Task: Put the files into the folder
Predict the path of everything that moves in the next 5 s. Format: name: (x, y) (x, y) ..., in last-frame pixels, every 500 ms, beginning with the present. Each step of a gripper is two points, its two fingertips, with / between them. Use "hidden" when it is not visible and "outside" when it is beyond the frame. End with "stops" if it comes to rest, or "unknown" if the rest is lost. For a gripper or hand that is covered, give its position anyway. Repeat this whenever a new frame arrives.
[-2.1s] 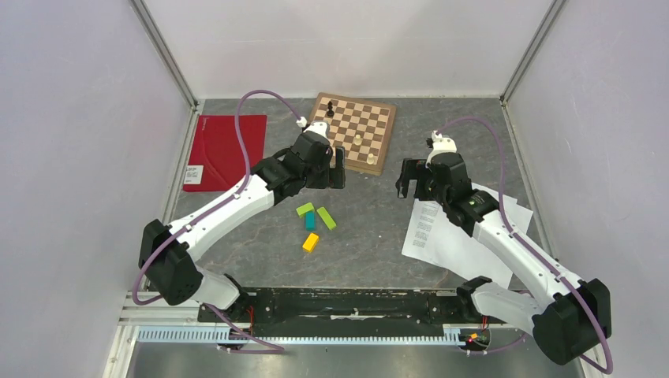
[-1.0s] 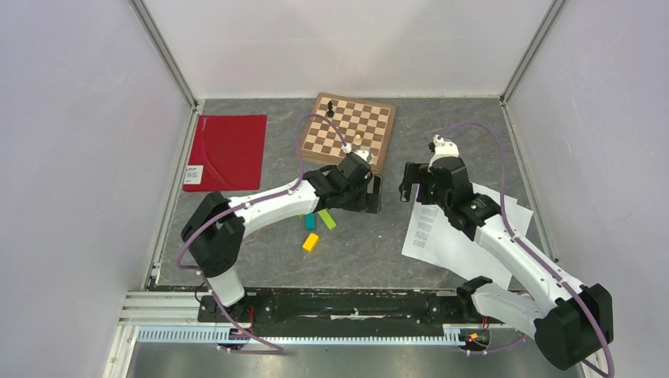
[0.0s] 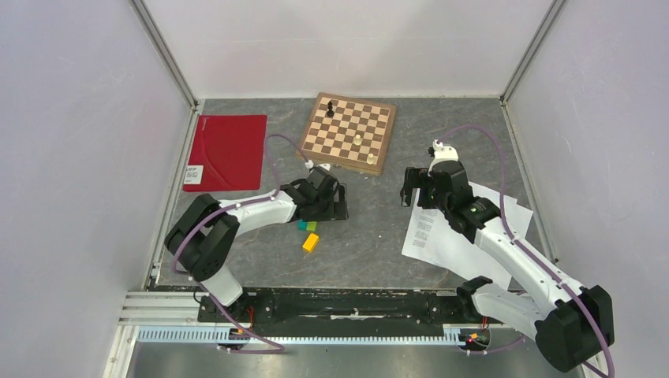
short green block: hidden hidden hidden (275, 199) (275, 199) (275, 199) hidden (273, 201) (268, 205) hidden (238, 212)
long green block: (311, 220) (275, 221) (259, 223) hidden hidden (257, 222) (257, 222) (257, 222) (253, 227) (245, 237) (245, 237)
teal block: (302, 220) (266, 221) (250, 223) hidden hidden hidden (245, 222) (245, 222) (242, 223) (235, 224) (235, 224)
yellow block: (310, 242) (310, 242) (310, 242) (310, 242) (293, 242) (262, 241) (254, 241) stops
robot's left gripper: (321, 217)/(346, 215) (274, 219)/(299, 209) (294, 208)/(320, 202) (328, 240)/(355, 244) (302, 237)/(329, 237) (257, 230)/(282, 219) (292, 194)/(319, 187) (287, 186)/(310, 176) (271, 206)/(293, 193) (245, 213)/(266, 196) (201, 171)/(218, 149)
robot's right gripper: (402, 192)/(432, 191) (400, 193)/(430, 192) (400, 194)/(430, 192) (405, 192)/(435, 191) (404, 192)/(435, 191) (403, 195)/(434, 193) (404, 194)/(435, 192) (404, 197)/(434, 194) (402, 199)/(432, 196) (400, 203)/(429, 200) (351, 185)/(378, 179)

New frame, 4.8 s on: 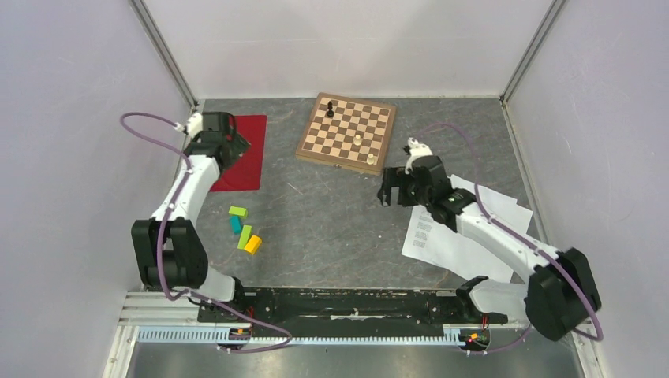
red folder: (225, 152) (225, 152) (225, 152) (226, 152) (231, 151) (233, 154) (237, 160) stops
robot's left gripper: (221, 169)/(240, 149) (176, 178)/(190, 155) (181, 184)/(194, 163) (182, 184)/(195, 163) (192, 188)/(205, 167) (214, 197)/(229, 179) (222, 200)/(236, 184) (199, 152)/(214, 133) (195, 142)/(209, 125) (194, 130)/(205, 112) (201, 138)/(208, 119)
robot's right gripper: (378, 194)/(405, 191) (300, 174)/(324, 167) (270, 176)/(290, 171) (264, 175)/(284, 170) (261, 174)/(280, 169) (263, 169)/(283, 165) (271, 177)/(292, 170) (270, 182)/(290, 178) (264, 184)/(283, 184) stops

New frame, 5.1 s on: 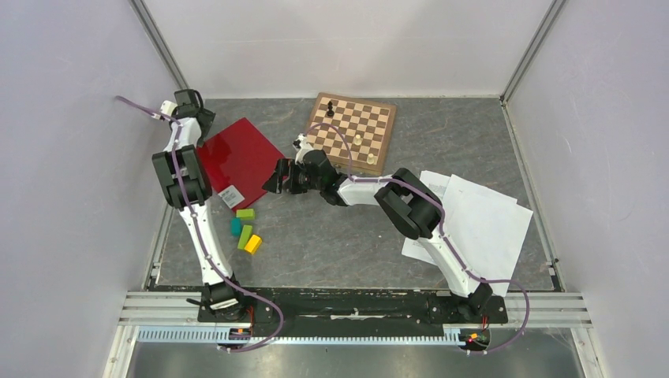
red folder: (240, 165) (248, 170) (248, 170) (247, 170) (246, 170) (244, 168) (236, 150) (241, 109) (305, 110) (369, 174) (381, 210)
short green block: (246, 214) (258, 219) stops
white chess pawn: (371, 159) (371, 159) (371, 159) (371, 159) (371, 159) (371, 159) (371, 159) (371, 159) hidden hidden (413, 158)
robot's left gripper: (202, 140)/(210, 122) (207, 150)/(214, 131) (208, 151)/(215, 132) (208, 151)/(214, 132) (209, 151)/(215, 136) (214, 152)/(221, 136) (208, 110)/(217, 89) (186, 76)/(198, 53) (213, 75)/(224, 54) (273, 134)/(286, 118) (273, 151)/(287, 135)
robot's right gripper: (264, 189)/(282, 187) (260, 201)/(277, 203) (255, 203)/(270, 209) (256, 198)/(269, 206) (256, 193)/(266, 200) (258, 189)/(259, 190) (249, 175)/(249, 175) (246, 134)/(246, 134) (330, 150)/(330, 150) (374, 209)/(374, 209) (357, 247)/(357, 247)

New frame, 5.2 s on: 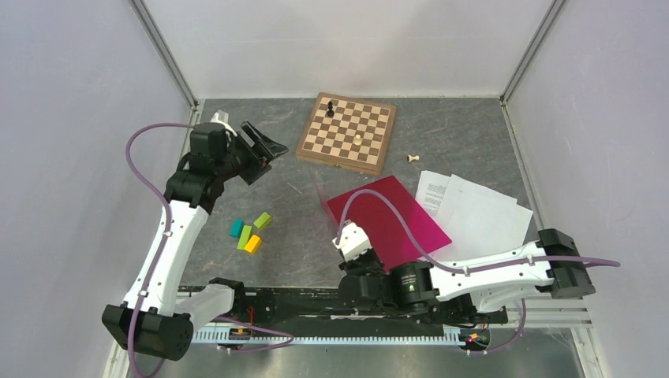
red folder: (385, 222) (366, 226) (357, 224) (353, 221) (352, 218) (347, 217) (347, 218) (345, 220) (341, 223) (334, 226) (329, 227)
robot's left gripper: (271, 164)/(286, 148) (269, 190)/(285, 174) (280, 196)/(280, 195) (286, 191)/(286, 191) (285, 181)/(286, 181) (266, 168)/(283, 162) (310, 174)/(318, 173) (312, 222)/(313, 222) (312, 231)/(312, 231) (312, 224)/(318, 222) (313, 229)/(313, 229)
robot's right gripper: (349, 250)/(349, 250) (333, 261)/(333, 261) (326, 269)/(333, 262) (317, 294)/(336, 265) (343, 238)/(369, 222) (346, 231)/(372, 218) (346, 229)/(372, 217) (350, 231)/(367, 223) (346, 231)/(355, 226) (337, 235)/(344, 229) (335, 232)/(343, 226)

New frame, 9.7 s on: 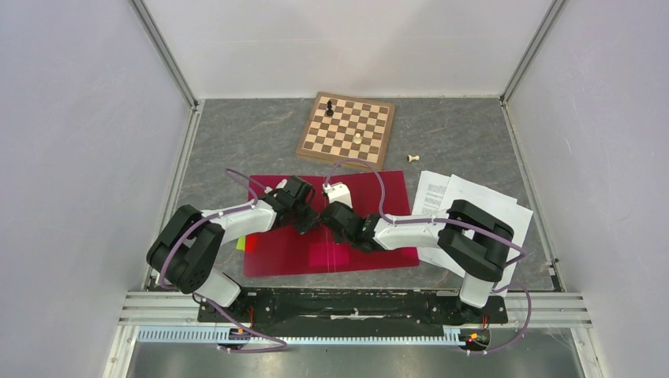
robot's left gripper: (318, 227)/(318, 227) (320, 226)/(320, 226) (321, 225)/(321, 225) (309, 223)/(309, 223) (308, 216)/(308, 216) (308, 201)/(309, 201) (304, 195)/(305, 194) (307, 195)/(314, 193) (360, 194)/(377, 193) (411, 208)/(429, 213) (411, 205)/(429, 210)
robot's right gripper: (339, 229)/(341, 229) (342, 228)/(343, 227) (341, 226)/(343, 225) (338, 212)/(349, 208) (360, 222)/(366, 220) (337, 225)/(340, 224) (323, 201)/(326, 200) (324, 195)/(331, 192) (395, 176)/(426, 179) (478, 204)/(503, 225) (503, 227)/(521, 253)

